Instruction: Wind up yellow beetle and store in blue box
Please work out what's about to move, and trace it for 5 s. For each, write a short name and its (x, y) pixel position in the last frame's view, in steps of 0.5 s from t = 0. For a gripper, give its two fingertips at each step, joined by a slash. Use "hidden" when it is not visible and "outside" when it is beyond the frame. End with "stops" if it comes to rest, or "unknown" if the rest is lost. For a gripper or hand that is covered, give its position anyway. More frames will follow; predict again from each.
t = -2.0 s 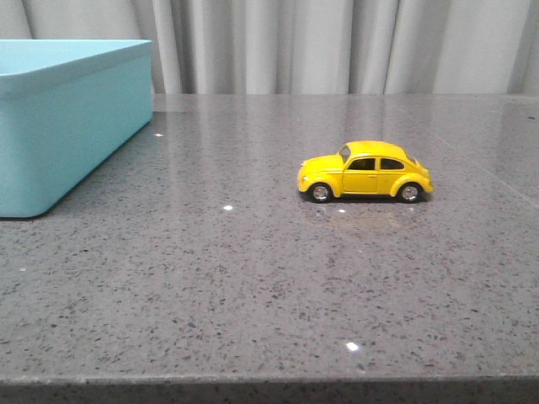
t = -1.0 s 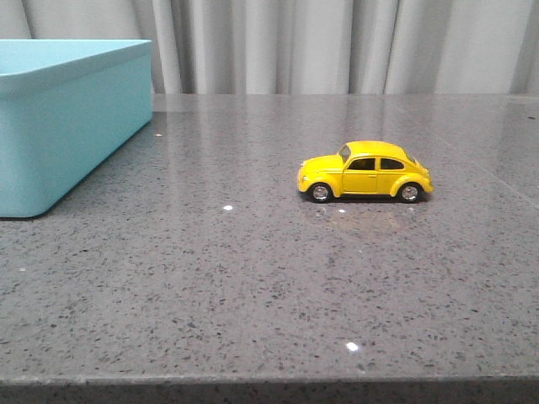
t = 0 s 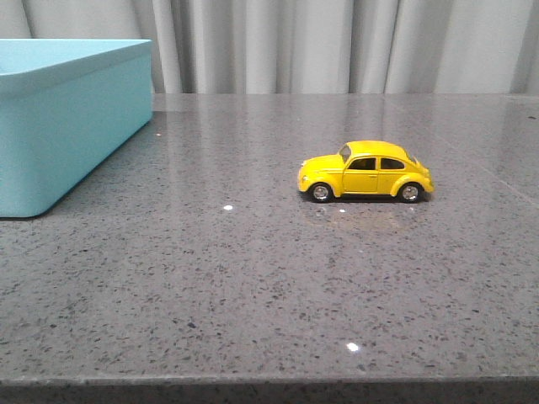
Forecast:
yellow beetle toy car: (365, 173) (365, 173) (365, 173) (365, 173) (365, 173) (365, 173) (365, 173) (376, 173) (430, 173) (456, 170) (335, 163)
robot's right gripper: outside outside outside (524, 4)/outside (345, 66)/(405, 81) (315, 113)/(374, 126) (319, 118)/(379, 130) (325, 137)/(384, 146) (369, 144)/(429, 141) (434, 116)/(496, 110) outside

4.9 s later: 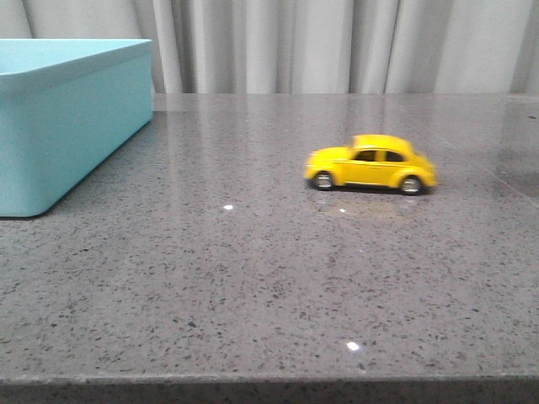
yellow beetle toy car: (371, 165) (194, 155) (161, 153) (161, 153) (161, 153) (161, 153) (181, 110) hidden hidden hidden hidden
robot's left gripper: outside outside outside outside (172, 94)/(181, 118) (175, 131)/(182, 154) (196, 86)/(202, 100) outside outside/(12, 2) (10, 118)/(30, 124) (10, 118)/(39, 125)

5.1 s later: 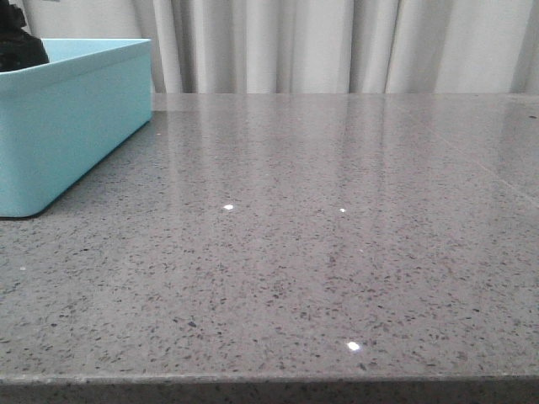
robot's left gripper: (11, 113)/(40, 119) (16, 33)/(46, 36) outside outside outside outside outside outside outside stops

